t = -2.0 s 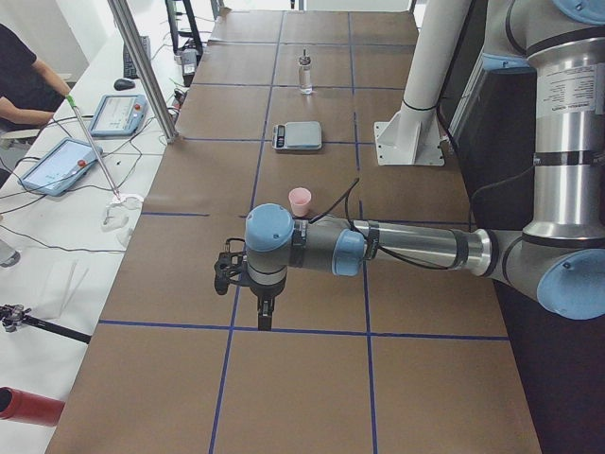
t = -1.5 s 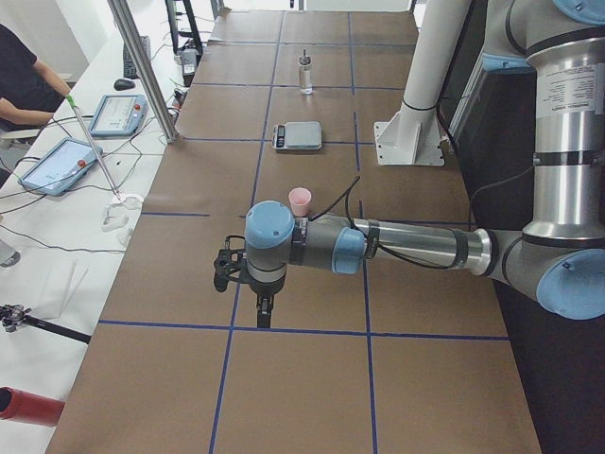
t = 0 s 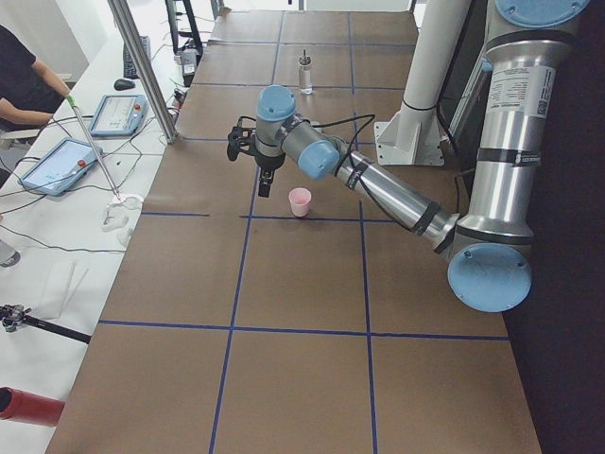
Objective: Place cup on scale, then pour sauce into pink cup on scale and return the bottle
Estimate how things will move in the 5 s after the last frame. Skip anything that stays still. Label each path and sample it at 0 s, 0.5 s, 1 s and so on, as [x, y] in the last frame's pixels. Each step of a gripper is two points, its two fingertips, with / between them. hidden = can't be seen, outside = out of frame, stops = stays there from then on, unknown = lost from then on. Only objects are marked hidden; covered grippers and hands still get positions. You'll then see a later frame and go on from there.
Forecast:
pink cup: [300, 201] [300, 201] [300, 201] [300, 201] [300, 201] [300, 197] [301, 194] [300, 170] [299, 142] [298, 115] [299, 119]
robot's left gripper: [264, 195]/[270, 169] [275, 201]/[274, 177] [292, 209]/[287, 188] [299, 214]/[295, 193] [305, 217]/[301, 198] [306, 217]/[303, 203] [304, 204]/[304, 203] [301, 173]/[301, 172] [297, 131]/[296, 130] [304, 119]/[304, 119] [305, 126]/[305, 126]

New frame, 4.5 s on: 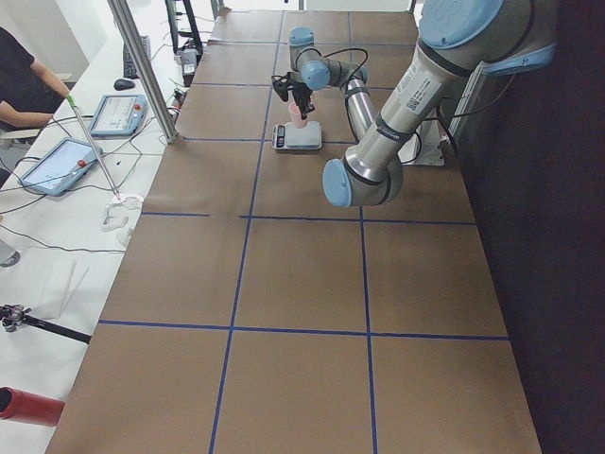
robot's left gripper: [304, 119]/[304, 119] [305, 126]/[305, 126] [306, 127]/[305, 127] [308, 129]/[302, 121] [309, 119]/[300, 104] [306, 115]/[299, 98] [300, 122]/[295, 102] [282, 131]/[281, 111] [265, 148]/[269, 129] [248, 177]/[261, 160] [238, 212]/[258, 196]
robot's right gripper: [288, 5]/outside [288, 5]/outside [288, 4]/outside [288, 4]/outside outside outside [308, 23]/[311, 17] [322, 49]/[324, 40] [332, 59]/[332, 49] [326, 68]/[326, 59] [321, 72]/[321, 62]

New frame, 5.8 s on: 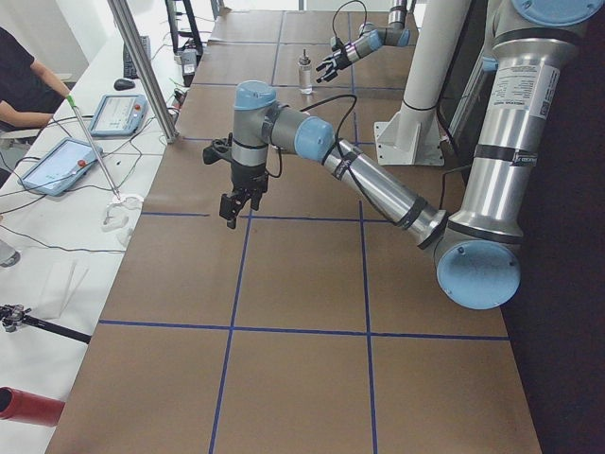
clear glass sauce bottle: [305, 74] [305, 74] [305, 74] [305, 74] [304, 73] [304, 73] [299, 66] [293, 58] [288, 52] [290, 57] [292, 63]
robot's left gripper: [232, 227]/[254, 211] [232, 228]/[253, 211] [231, 228]/[252, 211] [230, 227]/[251, 210] [229, 227]/[251, 210] [229, 226]/[250, 209] [227, 226]/[249, 209] [227, 225]/[249, 208] [233, 237]/[254, 217] [247, 258]/[265, 235] [248, 285]/[265, 260]
robot's right gripper: [318, 82]/[318, 72] [316, 83]/[316, 71] [310, 82]/[310, 71] [306, 81]/[306, 70] [304, 83]/[305, 71] [302, 82]/[302, 74] [296, 72]/[296, 65] [287, 61]/[286, 54] [285, 60]/[282, 49] [283, 62]/[280, 49] [288, 68]/[285, 54]

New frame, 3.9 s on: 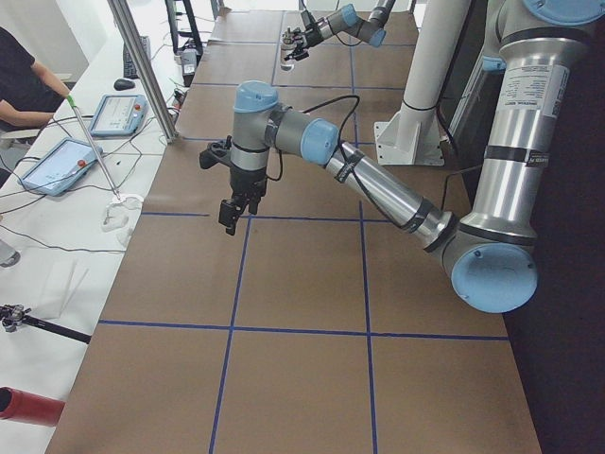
clear glass sauce bottle: [287, 51] [290, 57] [292, 62] [294, 67] [292, 69] stops
robot's left gripper: [231, 233]/[252, 214] [247, 256]/[265, 233] [248, 280]/[265, 255] [249, 302]/[265, 275] [246, 333]/[265, 304] [245, 340]/[265, 310] [245, 341]/[265, 311] [243, 342]/[263, 312] stops
robot's right gripper: [286, 61]/[283, 50] [283, 61]/[280, 48] [288, 68]/[284, 54] [292, 78]/[289, 63] [291, 83]/[288, 67] [288, 82]/[285, 67] [285, 84]/[283, 69] [284, 81]/[283, 67] stops

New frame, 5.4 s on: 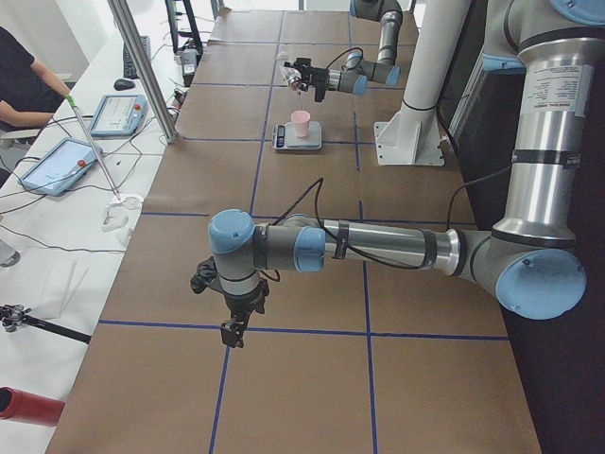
clear glass sauce bottle: [290, 73] [291, 74] [292, 75] [293, 75] [292, 75] [291, 73] [286, 67] [280, 59] [280, 59] [282, 61] [283, 64]
robot's left gripper: [240, 344]/[260, 314] [239, 343]/[259, 313] [238, 342]/[258, 312] [238, 342]/[258, 312] [237, 341]/[257, 311] [231, 339]/[252, 309] [223, 333]/[245, 304] [220, 325]/[242, 296] [217, 321]/[240, 292] stops
robot's right gripper: [285, 79]/[285, 66] [286, 80]/[287, 67] [287, 81]/[287, 67] [287, 83]/[287, 68] [287, 85]/[286, 69] [288, 84]/[286, 69] [283, 80]/[282, 66] [276, 68]/[277, 60] [276, 64]/[279, 58] [278, 69]/[281, 62] [280, 72]/[283, 65]

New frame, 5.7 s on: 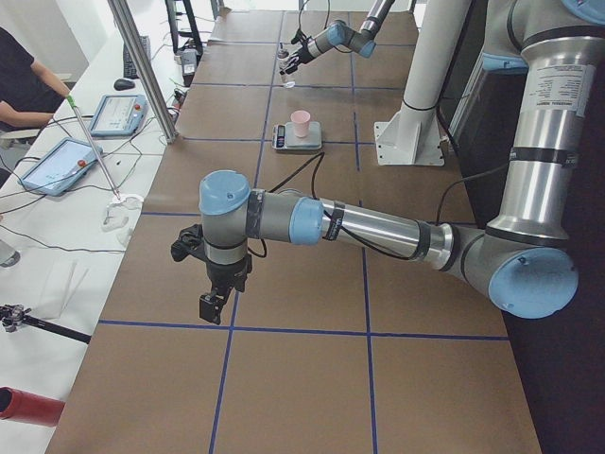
robot's right gripper: [282, 75]/[285, 67] [283, 74]/[286, 67] [283, 75]/[286, 68] [284, 76]/[286, 68] [284, 76]/[287, 68] [284, 77]/[287, 68] [286, 78]/[289, 67] [297, 76]/[300, 66] [316, 75]/[318, 63] [329, 66]/[330, 55] [335, 51]/[336, 39]

